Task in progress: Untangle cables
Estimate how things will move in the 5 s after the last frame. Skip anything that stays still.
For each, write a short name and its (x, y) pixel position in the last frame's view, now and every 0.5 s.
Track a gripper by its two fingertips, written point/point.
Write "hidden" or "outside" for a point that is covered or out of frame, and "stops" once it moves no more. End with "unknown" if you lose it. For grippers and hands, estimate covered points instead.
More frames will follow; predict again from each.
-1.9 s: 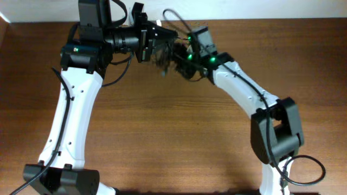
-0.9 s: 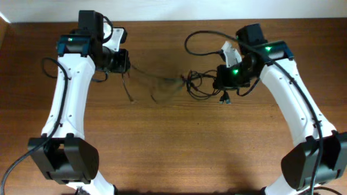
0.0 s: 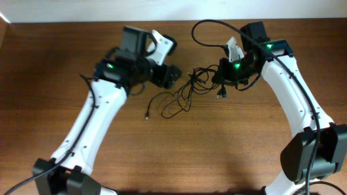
thin black cable: (180, 96) (178, 96) (170, 89) (158, 81) (145, 89) (134, 107) (132, 111) (133, 111) (145, 107) (158, 103) (161, 103)
long black USB cable: (203, 82) (203, 82) (199, 84) (194, 87) (191, 94) (177, 102) (176, 103) (176, 103) (183, 96) (191, 88) (193, 91)
short black USB cable: (195, 87) (195, 87) (189, 85) (181, 84) (177, 91) (167, 102) (166, 105) (167, 105) (175, 99) (183, 92) (185, 94)
robot's left gripper: (162, 64)/(179, 73) (182, 87)/(197, 98) (176, 76)/(176, 76) (128, 66)/(128, 66) (122, 68)/(122, 68) (119, 73)/(143, 73) (161, 98)/(169, 99) (154, 99)/(162, 99) (156, 97)/(162, 96) (178, 84)/(178, 84) (181, 83)/(181, 83)
robot's right gripper: (213, 80)/(213, 80) (213, 80)/(213, 80) (217, 84)/(217, 84) (217, 96)/(217, 97) (220, 99)/(233, 104) (216, 91)/(231, 94) (216, 91)/(232, 94) (216, 91)/(232, 94) (217, 91)/(233, 94) (205, 89)/(221, 91) (188, 81)/(204, 86)

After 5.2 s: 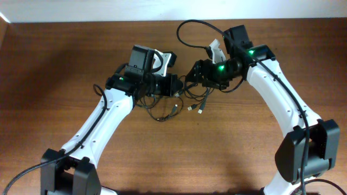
thin black cable: (162, 103) (141, 100) (120, 97) (122, 96) (152, 98) (156, 99) (160, 99) (164, 98) (154, 95) (152, 95) (158, 93)
long black USB cable: (194, 92) (168, 95) (142, 97) (144, 98) (182, 95) (182, 96) (182, 96) (182, 97) (182, 97) (183, 97) (186, 81)
short black USB cable: (185, 95) (162, 94) (138, 94) (142, 92) (176, 91) (177, 92) (179, 93) (180, 94) (176, 96) (175, 95) (178, 85)
robot's left gripper: (181, 85)/(181, 85) (172, 71)/(172, 71) (130, 68)/(130, 68) (141, 62)/(143, 63) (169, 83)/(177, 85) (174, 97)/(183, 102) (174, 98)/(182, 104) (188, 97)/(196, 101) (189, 106)/(197, 112) (191, 104)/(192, 105) (196, 81)/(197, 81)
robot's right gripper: (187, 78)/(202, 83) (180, 78)/(196, 83) (213, 86)/(228, 90) (233, 87)/(245, 91) (233, 87)/(245, 91) (233, 87)/(245, 92) (232, 87)/(245, 91) (232, 87)/(246, 91) (232, 87)/(246, 92) (232, 88)/(246, 92) (225, 87)/(237, 91)

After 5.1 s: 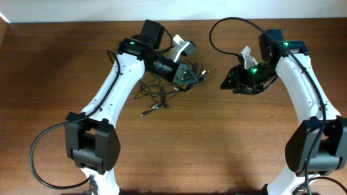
thin black cable: (160, 92) (185, 96) (189, 99) (189, 99) (188, 99) (188, 99) (188, 98) (207, 93) (222, 97) (224, 101) (224, 101)
long black USB cable: (187, 77) (198, 68) (205, 72) (208, 71) (202, 72) (203, 73) (205, 69) (216, 62) (242, 81) (255, 94) (255, 95)
short black USB cable: (179, 82) (193, 74) (200, 77) (201, 77) (197, 77) (197, 78) (198, 75) (212, 67) (236, 83) (247, 94) (247, 95)
robot's left gripper: (197, 79)/(197, 79) (199, 66)/(199, 66) (207, 71)/(207, 71) (208, 71)/(209, 72) (205, 71)/(205, 71) (205, 71)/(205, 71) (210, 70)/(210, 70) (203, 32)/(203, 32) (157, 10)/(157, 10) (220, 64)/(231, 69) (223, 82)/(241, 82)
robot's right gripper: (222, 87)/(232, 91) (227, 74)/(239, 74) (221, 69)/(232, 72) (215, 67)/(226, 71) (218, 67)/(229, 71) (206, 66)/(217, 72) (206, 65)/(218, 71) (206, 61)/(218, 67) (262, 76)/(273, 85) (287, 73)/(301, 87) (287, 75)/(303, 89)

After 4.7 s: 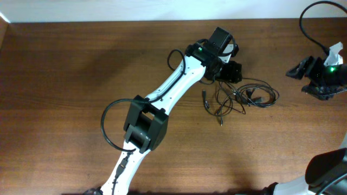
thin black cable: (224, 101) (224, 101) (208, 77) (198, 61) (197, 57) (196, 45) (181, 40) (165, 55) (182, 54) stops
long black USB cable: (255, 94) (255, 95) (224, 80) (204, 73) (206, 75) (208, 64) (211, 60) (216, 70) (217, 76) (209, 78) (222, 104)
short black USB cable: (247, 94) (247, 95) (220, 79) (202, 69) (204, 70) (204, 59) (198, 53) (194, 65) (179, 66) stops
robot's left gripper: (226, 76)/(242, 78) (223, 83)/(241, 84) (226, 91)/(226, 91) (223, 45)/(223, 45) (217, 34)/(217, 34) (223, 14)/(223, 14) outside (123, 34)/(123, 34) (93, 36)/(95, 36) (155, 41)/(168, 45) (212, 65)/(220, 78)
robot's right gripper: (287, 74)/(302, 88) (287, 75)/(303, 89) (288, 77)/(303, 90) (242, 66)/(257, 73) (217, 67)/(230, 72) (200, 68)/(213, 74) (256, 79)/(266, 87) (283, 79)/(289, 84) (311, 85)/(317, 91) (280, 81)/(294, 89) (278, 81)/(303, 95)

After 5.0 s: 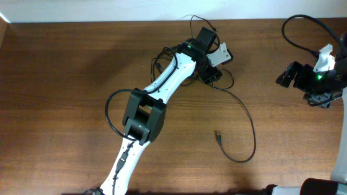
thin black cable: (182, 55) (180, 55) (187, 65) (183, 72) (180, 88) (179, 95) (176, 88) (167, 70) (158, 53) (165, 49) (176, 51)
long black USB cable: (222, 104) (222, 101) (226, 92) (205, 79) (193, 108) (190, 123) (188, 121) (184, 116) (180, 111) (177, 114) (175, 123)
short black USB cable: (179, 66) (178, 65) (187, 68) (181, 77) (181, 90) (182, 95) (181, 95) (179, 95) stops
robot's left gripper: (212, 65)/(220, 78) (213, 66)/(215, 69) (219, 36)/(219, 36) (197, 9)/(198, 10) (196, 18)/(196, 18) (168, 58)/(187, 61) (167, 98)/(169, 98) (172, 37)/(172, 37) outside outside outside
robot's right gripper: (278, 81)/(303, 95) (277, 81)/(303, 96) (276, 80)/(301, 95) (253, 69)/(272, 79) (251, 70)/(270, 79) (252, 73)/(272, 82) (253, 73)/(273, 83) (252, 73)/(272, 82) (252, 73)/(272, 82) (252, 73)/(272, 83) (243, 76)/(265, 84)

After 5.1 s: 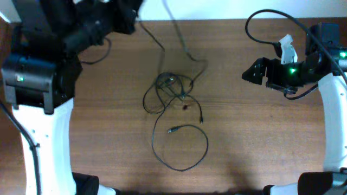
thin black cable: (176, 51) (34, 92) (28, 111) (55, 118) (70, 122) (68, 122) stops
long black USB cable: (173, 125) (173, 125) (173, 125) (173, 125) (173, 125) (173, 125) (170, 112) (162, 82) (160, 75) stops
short black USB cable: (176, 95) (176, 95) (176, 95) (176, 95) (176, 95) (176, 95) (175, 92) (173, 84) (178, 92) (184, 104) (190, 114)
robot's left gripper: outside outside outside (20, 116)/(20, 116) (21, 139)/(30, 112) (117, 81)/(139, 79) (165, 114)/(165, 114) (152, 40)/(152, 40) (158, 43)/(158, 43) (178, 28)/(178, 28) (161, 16)/(161, 16)
robot's right gripper: (243, 76)/(265, 84) (243, 76)/(265, 84) (244, 79)/(267, 86) (245, 80)/(268, 87) (242, 88)/(264, 95) (242, 87)/(264, 95) (242, 86)/(264, 93) (242, 86)/(264, 93) (241, 85)/(263, 92) (212, 60)/(229, 70) (183, 69)/(199, 82)

